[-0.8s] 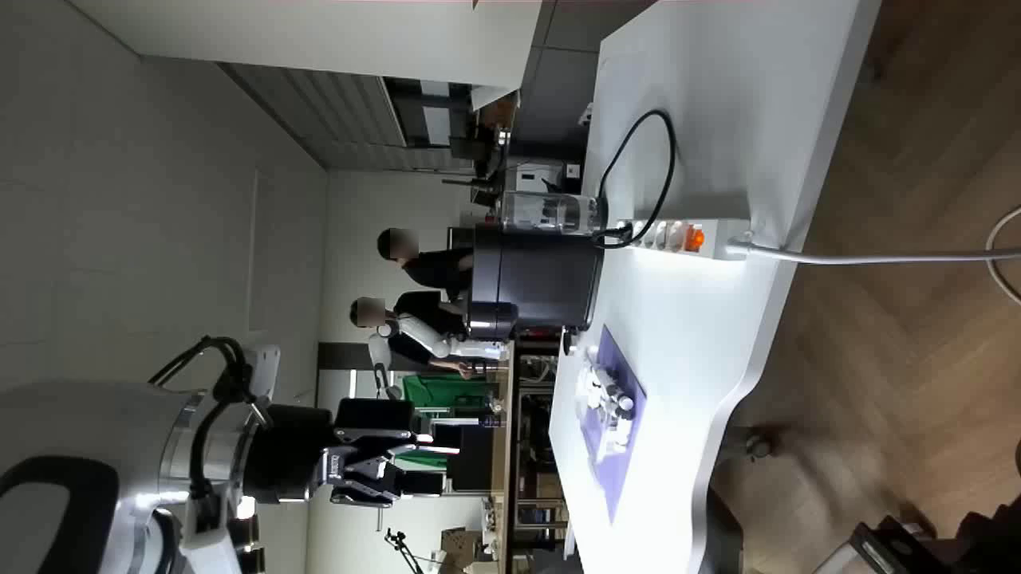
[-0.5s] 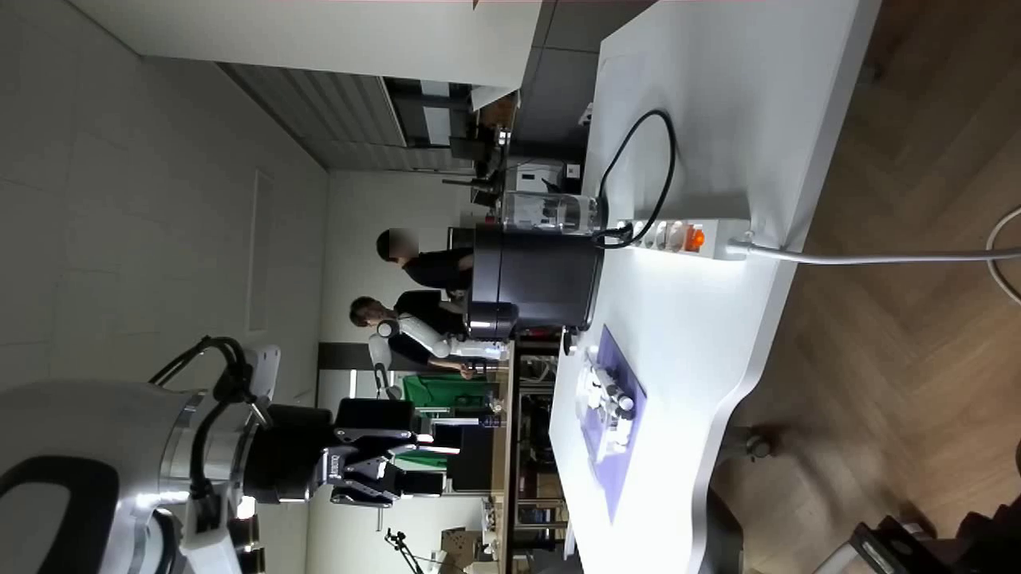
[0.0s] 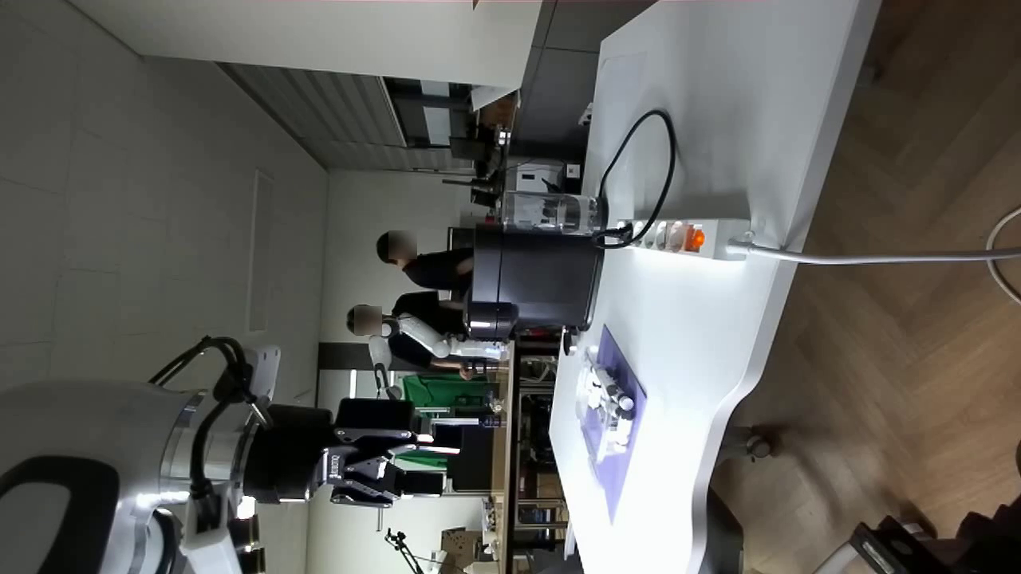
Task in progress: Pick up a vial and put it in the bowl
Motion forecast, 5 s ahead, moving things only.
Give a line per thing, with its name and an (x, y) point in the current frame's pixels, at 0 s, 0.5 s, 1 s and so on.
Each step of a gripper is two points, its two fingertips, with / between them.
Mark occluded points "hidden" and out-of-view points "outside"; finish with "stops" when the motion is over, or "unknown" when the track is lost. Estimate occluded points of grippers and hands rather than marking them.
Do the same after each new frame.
gripper: (459, 436)/(442, 481) (470, 396)/(457, 449) (505, 340)/(508, 395) (527, 315)/(538, 362) (525, 312)/(537, 359) (525, 312)/(537, 359) (537, 314)/(552, 356) (551, 316)/(571, 349) (556, 323)/(574, 353) (562, 332)/(572, 366) (579, 349)/(585, 384)

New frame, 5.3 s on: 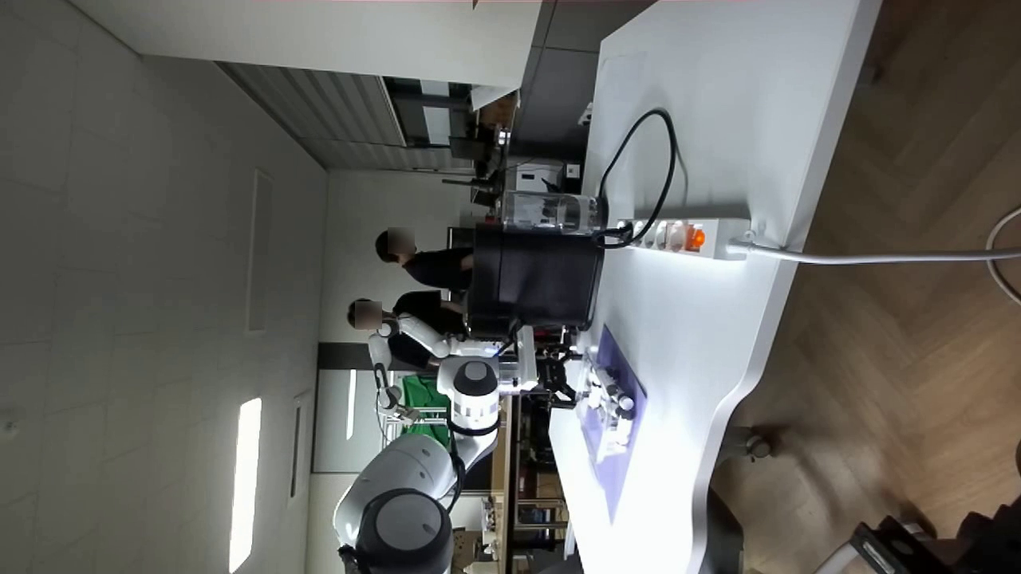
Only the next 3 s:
small white vial: (590, 356) (589, 356) (576, 360) (544, 355) (542, 370) (570, 398) (593, 401)
gripper: (587, 358)/(593, 392) (589, 367)/(593, 384) (570, 360)/(572, 370) (538, 348)/(540, 358) (538, 358)/(538, 369) (562, 395)/(557, 407) (573, 385)/(560, 414)

